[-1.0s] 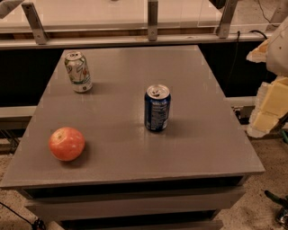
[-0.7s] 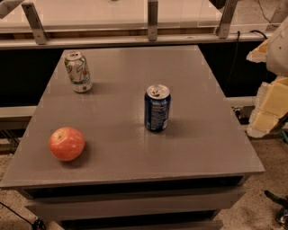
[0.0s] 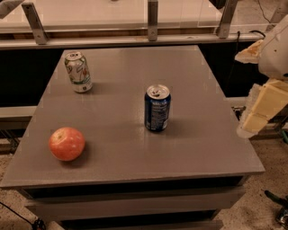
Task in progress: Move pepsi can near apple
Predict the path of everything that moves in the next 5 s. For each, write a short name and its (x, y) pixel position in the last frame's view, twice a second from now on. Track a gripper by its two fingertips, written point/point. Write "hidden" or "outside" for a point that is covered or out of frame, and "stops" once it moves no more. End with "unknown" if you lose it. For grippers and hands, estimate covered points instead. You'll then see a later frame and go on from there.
blue pepsi can: (157, 108) (157, 108) (157, 108) (157, 109) (153, 111) (147, 113) (139, 114) (132, 115) (123, 118) (115, 121) (108, 124)
white and yellow robot gripper: (243, 134)/(236, 58) (211, 135)/(206, 63) (179, 136)/(176, 68) (160, 132)/(158, 75) (148, 124)/(147, 86) (139, 119)/(138, 93) (131, 120)/(129, 94) (123, 121)/(120, 94) (114, 125)/(111, 96) (106, 129)/(102, 99) (99, 133)/(94, 102)

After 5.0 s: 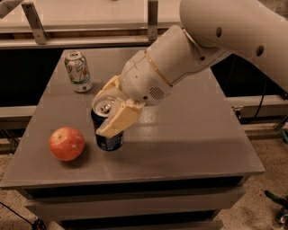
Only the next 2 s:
blue pepsi can: (108, 124) (102, 126) (99, 128) (99, 129) (101, 131)
white and yellow robot gripper: (99, 133)/(94, 102) (93, 135)/(87, 105) (90, 137)/(84, 107) (92, 143)/(82, 102) (104, 159)/(83, 83)

